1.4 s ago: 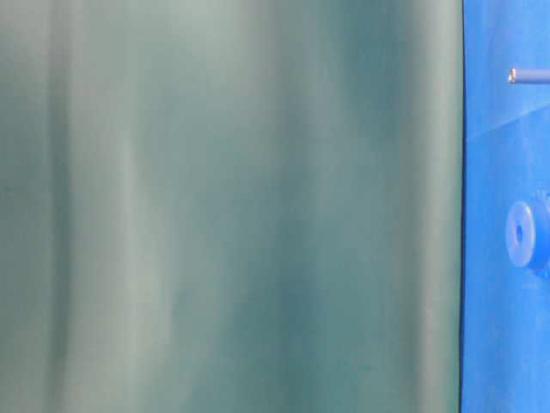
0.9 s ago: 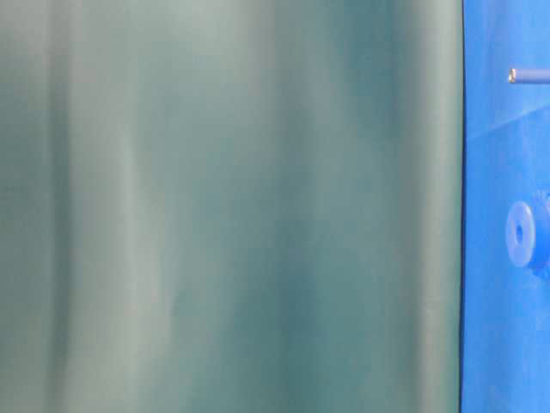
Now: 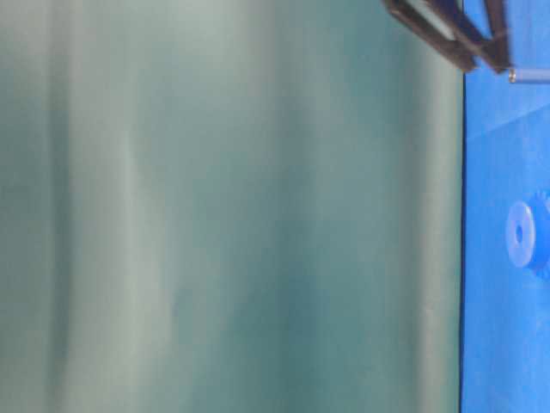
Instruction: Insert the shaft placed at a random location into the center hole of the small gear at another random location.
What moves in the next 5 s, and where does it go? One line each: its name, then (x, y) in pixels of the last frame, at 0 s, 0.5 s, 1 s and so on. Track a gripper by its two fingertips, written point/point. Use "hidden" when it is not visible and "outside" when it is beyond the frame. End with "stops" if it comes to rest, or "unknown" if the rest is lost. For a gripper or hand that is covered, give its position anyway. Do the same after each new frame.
light blue shaft with metal tip: (542, 77) (542, 77) (542, 77) (527, 76) (477, 80) (467, 122) (475, 159) (483, 196) (489, 232) (444, 236) (461, 234)
black robot gripper: (502, 68)/(470, 67) (548, 87)/(512, 82) (526, 87)/(518, 79) (504, 87)/(497, 78) (452, 93)/(446, 84) (442, 133)/(436, 126) (451, 171)/(445, 163) (459, 209)/(453, 200) (466, 246)/(460, 237) (422, 248)/(417, 239) (439, 246)/(433, 237)

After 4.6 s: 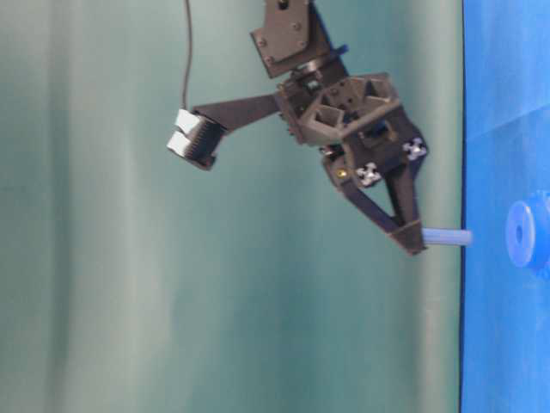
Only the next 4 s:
light blue shaft with metal tip: (437, 237) (465, 233) (492, 233) (513, 232) (533, 230) (537, 229) stops
black robot gripper: (416, 248)/(411, 239) (443, 246)/(437, 237) (469, 246)/(463, 237) (490, 245)/(484, 236) (510, 244)/(504, 235) (523, 248)/(503, 231) (534, 254)/(498, 227) (474, 264)/(448, 240) (419, 259)/(412, 250)

